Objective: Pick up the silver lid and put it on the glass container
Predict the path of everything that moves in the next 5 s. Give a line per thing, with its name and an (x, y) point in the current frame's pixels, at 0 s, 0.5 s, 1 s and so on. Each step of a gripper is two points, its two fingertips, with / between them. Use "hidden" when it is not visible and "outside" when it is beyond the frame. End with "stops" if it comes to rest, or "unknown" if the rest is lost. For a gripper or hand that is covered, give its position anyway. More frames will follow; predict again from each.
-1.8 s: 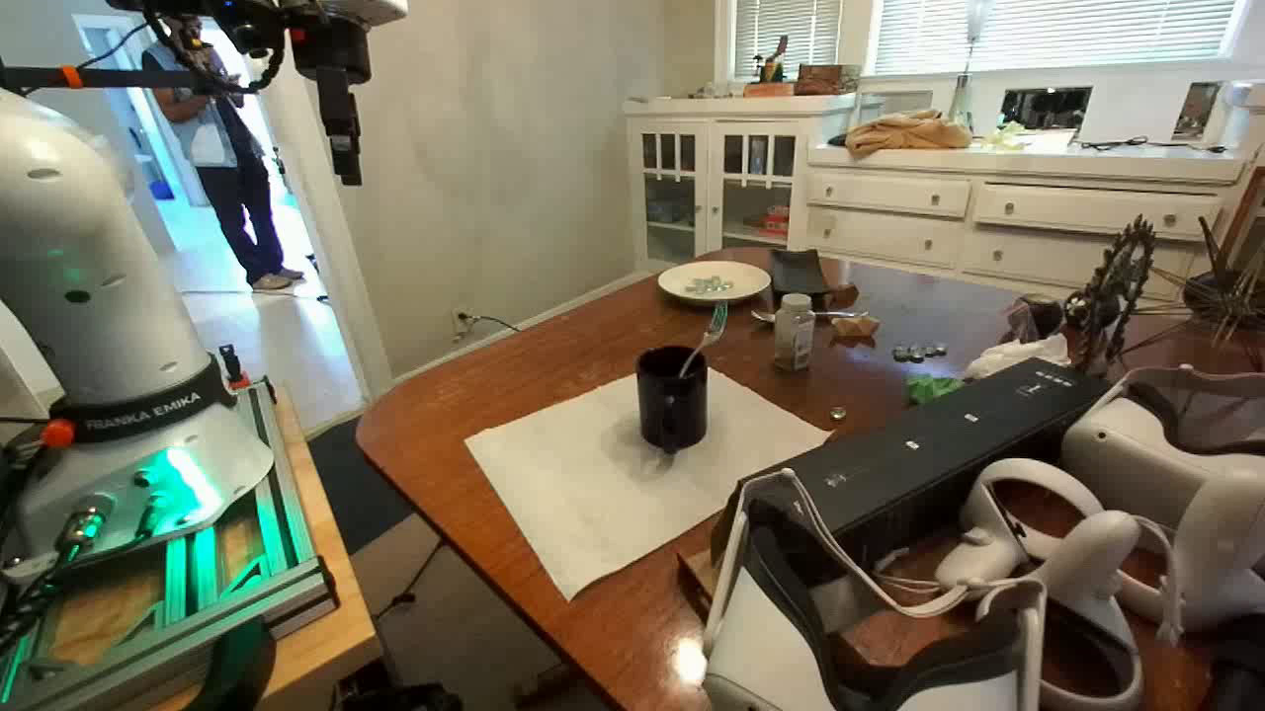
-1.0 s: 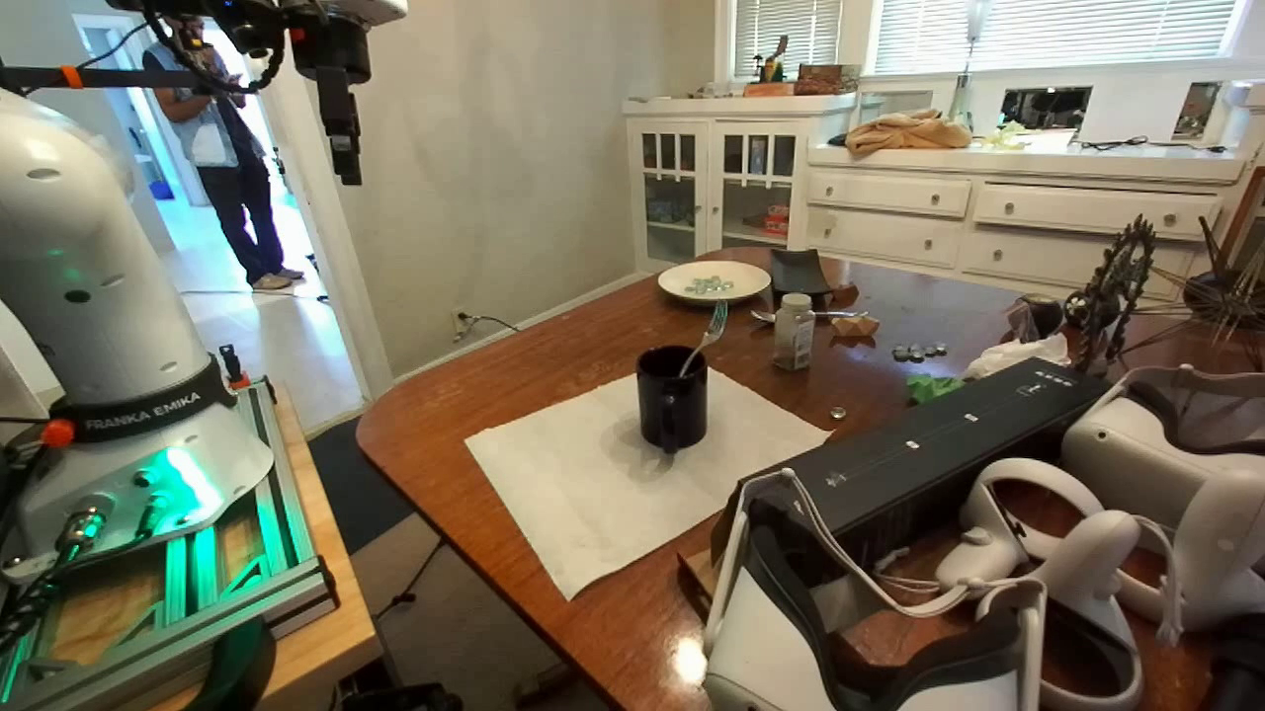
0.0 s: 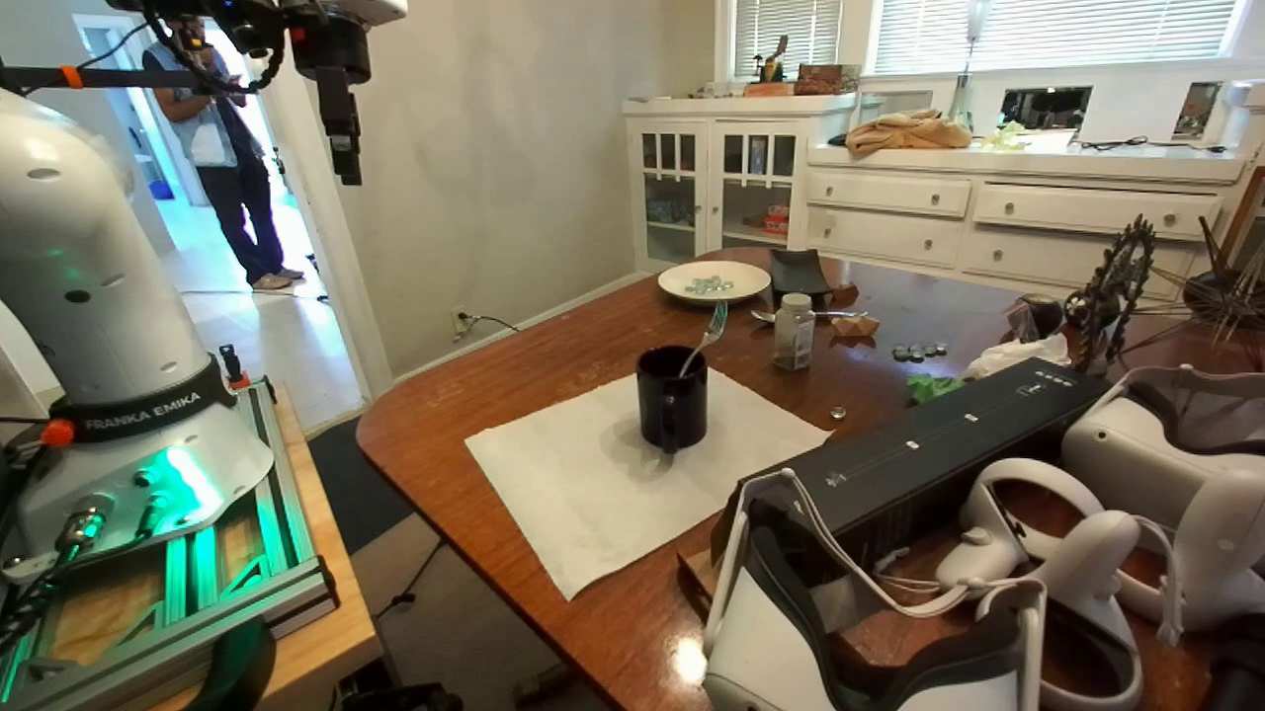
gripper: (350, 175)/(355, 185) (374, 159)/(380, 171) (431, 117)/(434, 128) (446, 113)/(449, 122) (446, 113)/(449, 122) (450, 107)/(452, 118) (535, 20)/(514, 55) outside outside/(719, 21) (813, 56)/(750, 78) (817, 62)/(754, 84)

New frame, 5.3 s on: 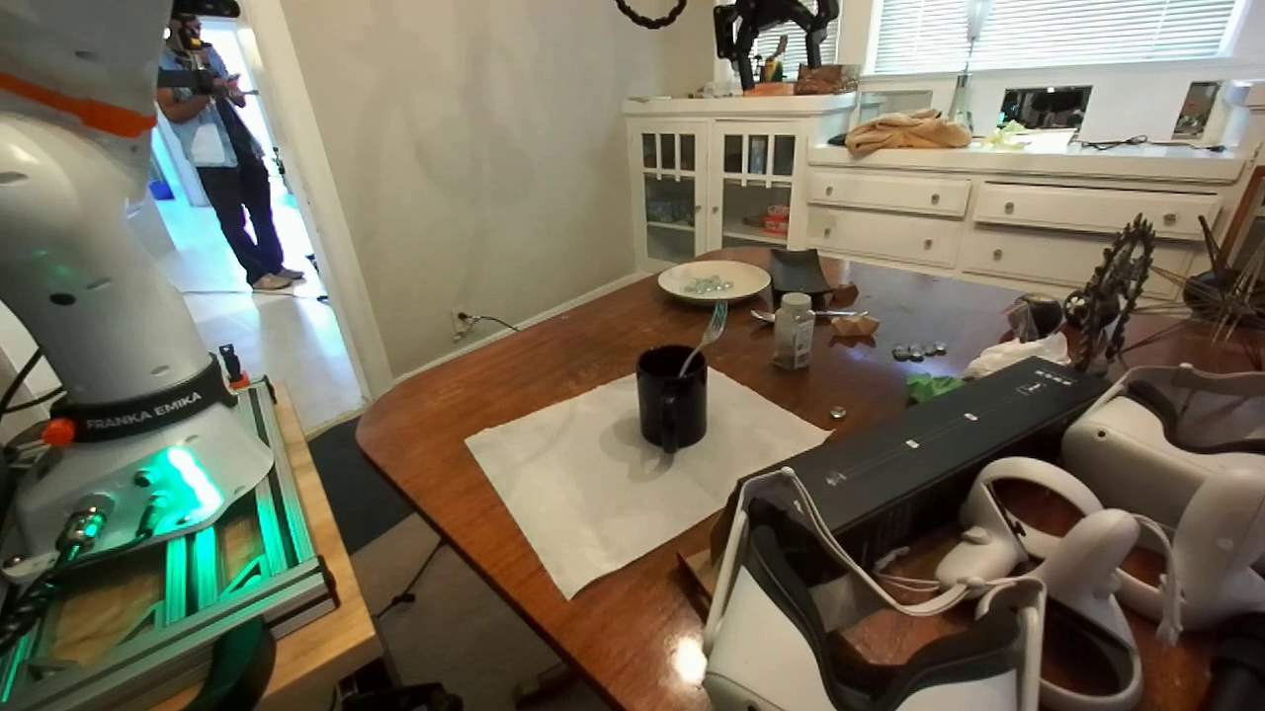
gripper: (816, 70)/(753, 90) (808, 185)/(748, 185) (807, 253)/(751, 245) (792, 278)/(739, 266) (793, 273)/(738, 261) (797, 284)/(744, 272) (816, 306)/(764, 295) (812, 319)/(761, 305) (814, 327)/(764, 313) stops

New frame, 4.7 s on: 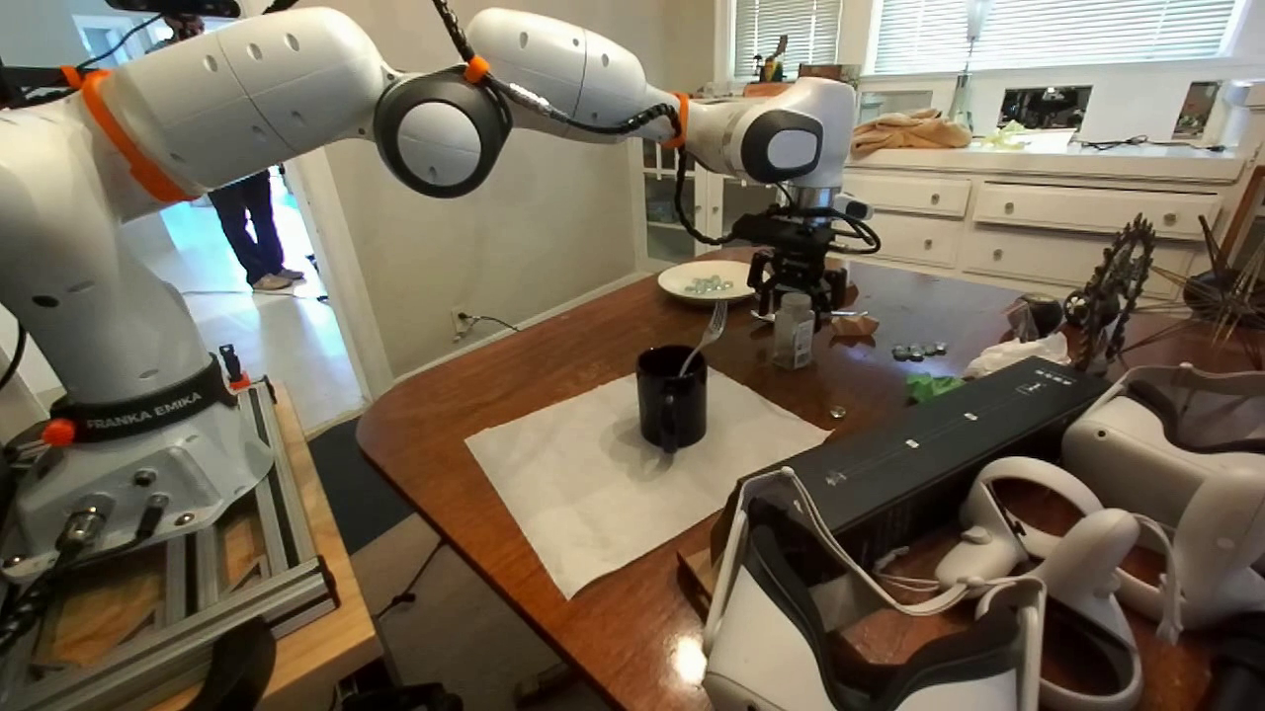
gripper: (814, 332)/(765, 318) (815, 338)/(766, 324) (813, 341)/(765, 328) (816, 342)/(769, 328) (810, 344)/(780, 335) (809, 343)/(785, 336) (809, 327)/(786, 321) (834, 287)/(810, 280) (816, 266)/(792, 256) (808, 285)/(786, 273) (811, 294)/(789, 282)

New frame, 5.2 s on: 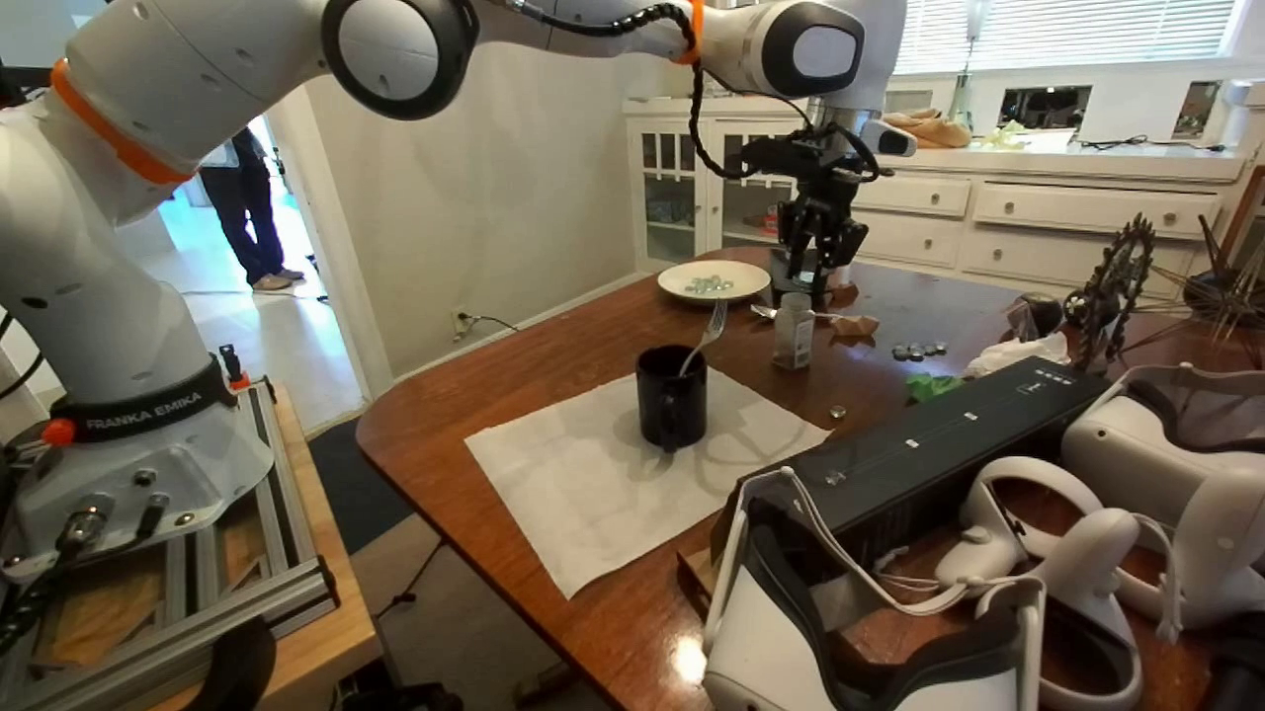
gripper: (817, 292)/(794, 281) (813, 295)/(790, 287) (812, 290)/(790, 283) (798, 292)/(775, 285) (820, 277)/(797, 273) (807, 288)/(785, 283) (799, 275)/(779, 269) (796, 274)/(776, 268) (791, 293)/(773, 285) (797, 303)/(779, 294) (808, 301)/(790, 292)

